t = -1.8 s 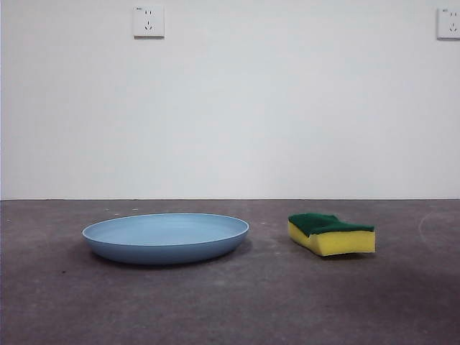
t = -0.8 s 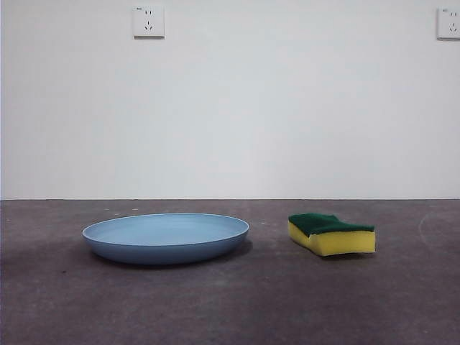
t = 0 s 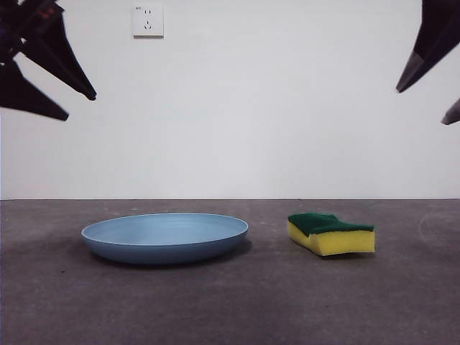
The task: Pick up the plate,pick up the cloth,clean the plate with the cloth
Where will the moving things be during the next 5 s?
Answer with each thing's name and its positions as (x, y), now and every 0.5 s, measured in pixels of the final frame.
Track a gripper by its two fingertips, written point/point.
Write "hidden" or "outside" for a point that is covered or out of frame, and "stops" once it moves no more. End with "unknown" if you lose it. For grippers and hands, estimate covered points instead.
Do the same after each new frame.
blue plate: (165, 238) (165, 238) (168, 237) (175, 213) (171, 155) (180, 152) (204, 162) (243, 171) (257, 167) (265, 163) (273, 159)
yellow and green sponge: (331, 234) (331, 234) (331, 234) (331, 234) (331, 234) (329, 234) (308, 186) (247, 151) (285, 167) (322, 172) (328, 178)
left gripper: (67, 118)/(94, 98) (78, 195)/(114, 179) (91, 240)/(121, 228) (114, 203)/(121, 204) (118, 135)/(125, 138) (128, 129)/(135, 131) (150, 137)/(157, 138) (181, 144)/(189, 145) (192, 142)/(200, 143) (199, 139)/(207, 140) (207, 135)/(215, 135)
right gripper: (398, 91)/(443, 123) (395, 89)/(446, 124) (395, 89)/(443, 123) (375, 90)/(418, 118) (322, 154)/(358, 163) (316, 224)/(340, 223) (309, 179)/(318, 180) (249, 143)/(258, 145) (282, 161)/(290, 163) (317, 168)/(326, 169) (322, 174)/(332, 174)

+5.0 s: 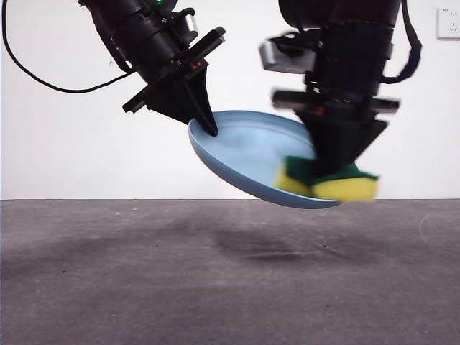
blue plate: (272, 160) (255, 170) (195, 207) (160, 233) (155, 239) stops
yellow and green sponge: (327, 180) (278, 138) (267, 75) (307, 73) (319, 165) (317, 225) (317, 236) stops
left gripper: (208, 134)/(215, 135) (189, 144)/(197, 146) (135, 186)/(143, 188) (91, 222)/(116, 221) (88, 154)/(125, 145) (93, 89)/(126, 77) (91, 75)/(119, 65) outside outside outside outside
right gripper: (321, 175)/(331, 175) (273, 136)/(282, 137) (267, 71)/(275, 72) (307, 69)/(315, 70) (316, 161)/(324, 160) (310, 188)/(331, 189) (307, 157)/(344, 160) outside outside outside outside

